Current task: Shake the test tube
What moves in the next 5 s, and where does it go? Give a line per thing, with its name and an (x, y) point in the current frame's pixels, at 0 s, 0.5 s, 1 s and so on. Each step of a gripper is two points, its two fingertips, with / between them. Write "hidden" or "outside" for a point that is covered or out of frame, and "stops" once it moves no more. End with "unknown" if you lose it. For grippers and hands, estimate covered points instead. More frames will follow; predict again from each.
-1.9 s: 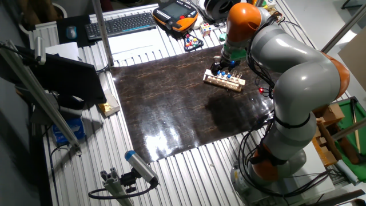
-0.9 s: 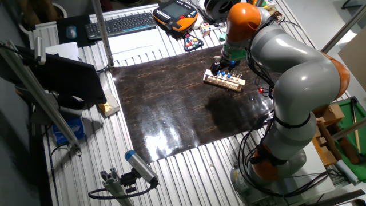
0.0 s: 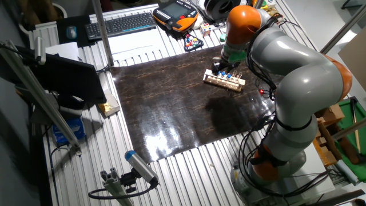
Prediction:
gripper: (214, 74)/(227, 71) (217, 74)/(223, 73) (219, 73)/(219, 73) (217, 74)/(217, 74) stops

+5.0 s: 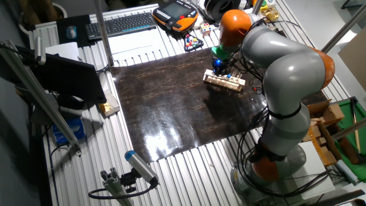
gripper: (216, 74)/(216, 74) (215, 74)/(215, 74) (215, 74)/(215, 74) (214, 73)/(214, 73) (212, 70)/(213, 74) stops

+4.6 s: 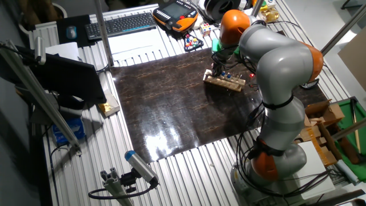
blue-capped test tube: (213, 76) (214, 76) (214, 76) (214, 76) (214, 74) (214, 71) (213, 70) (212, 69) (209, 70) (207, 72) (212, 70)

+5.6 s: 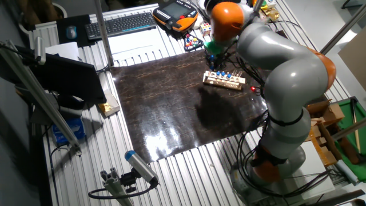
blue-capped test tube: (211, 72) (206, 74) (205, 74) (211, 69) (214, 70) (211, 72) (206, 75) (203, 76) (208, 72) (213, 69) (214, 70)
gripper: (209, 67)/(212, 69) (207, 68)/(209, 71) (207, 68)/(208, 71) (211, 66)/(212, 68) (214, 64)/(216, 67) (210, 66)/(212, 69) (205, 71)/(206, 73) (204, 71)/(205, 74) (209, 67)/(211, 70) (212, 65)/(215, 68) (213, 65)/(215, 67)

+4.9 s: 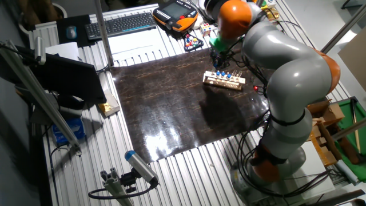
blue-capped test tube: (215, 70) (210, 72) (205, 75) (204, 75) (208, 72) (212, 71) (212, 71) (210, 73) (208, 74) (210, 73) (214, 71)
gripper: (214, 64)/(216, 67) (211, 66)/(213, 68) (206, 69)/(207, 72) (204, 71)/(205, 74) (207, 69)/(209, 71) (210, 67)/(212, 69) (211, 66)/(214, 68) (209, 67)/(211, 70) (206, 70)/(208, 73) (209, 69)/(211, 72) (212, 67)/(214, 70)

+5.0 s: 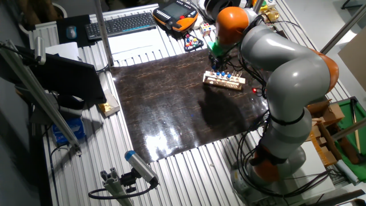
blue-capped test tube: (214, 71) (214, 70) (214, 70) (214, 70) (215, 71) (215, 72) (214, 75) (214, 77) stops

